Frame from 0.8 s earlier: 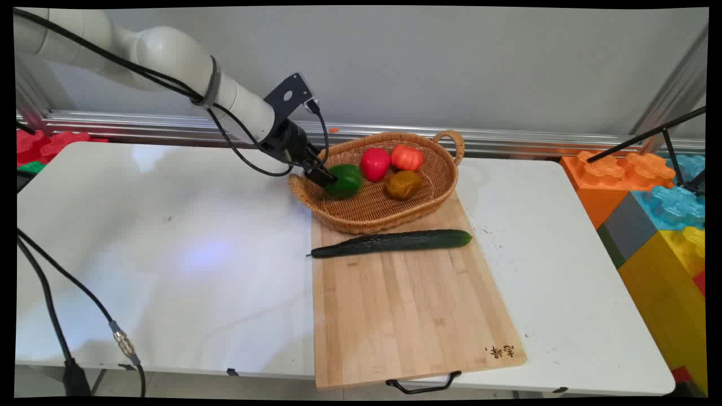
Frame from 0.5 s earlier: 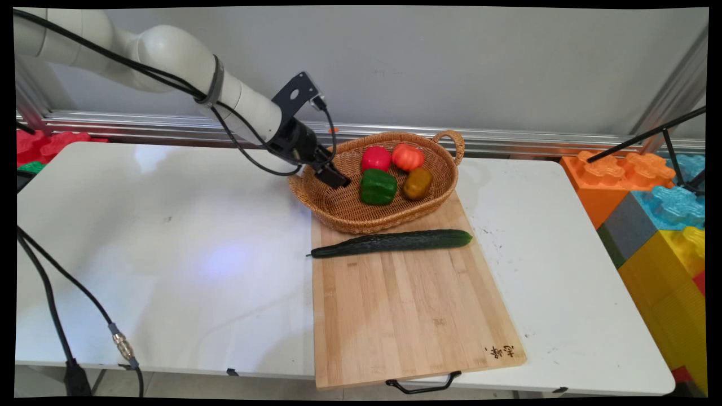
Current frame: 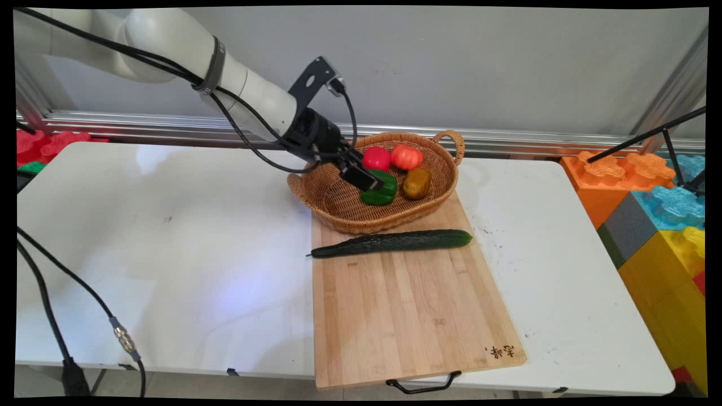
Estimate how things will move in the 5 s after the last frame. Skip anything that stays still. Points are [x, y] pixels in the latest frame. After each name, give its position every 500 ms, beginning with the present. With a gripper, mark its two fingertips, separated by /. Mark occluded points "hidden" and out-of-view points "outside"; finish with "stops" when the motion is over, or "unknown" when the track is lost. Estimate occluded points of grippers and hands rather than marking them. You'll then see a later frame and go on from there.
long green cucumber: [394, 241] [394, 241] [394, 241] [394, 241] [394, 241] [394, 241] [394, 241] [400, 255] [402, 257] [395, 256] [411, 251]
black robot gripper: [367, 189]/[378, 183] [378, 232]/[392, 225] [348, 268]/[365, 258] [336, 278]/[351, 266] [336, 280]/[346, 262] [338, 281]/[343, 255] [341, 283]/[336, 244] [352, 292]/[343, 253] [362, 292]/[349, 254] [360, 282]/[356, 261] [372, 276]/[367, 258]

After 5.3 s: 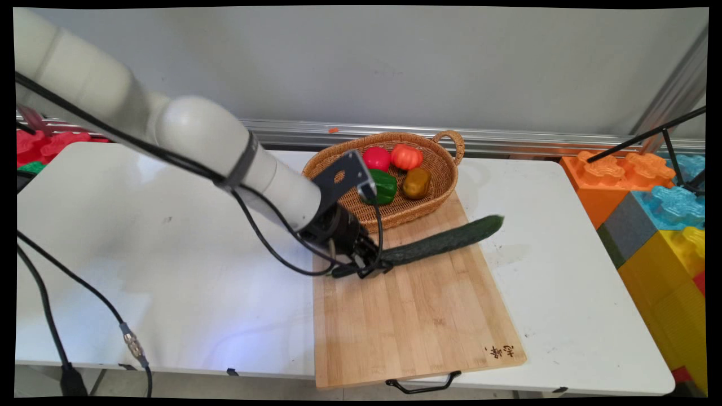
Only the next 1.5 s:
long green cucumber: [423, 248] [428, 193] [413, 175] [393, 167]
black robot gripper: [380, 273]/[375, 256] [382, 215]/[376, 197] [366, 191]/[363, 174] [345, 177]/[345, 160]

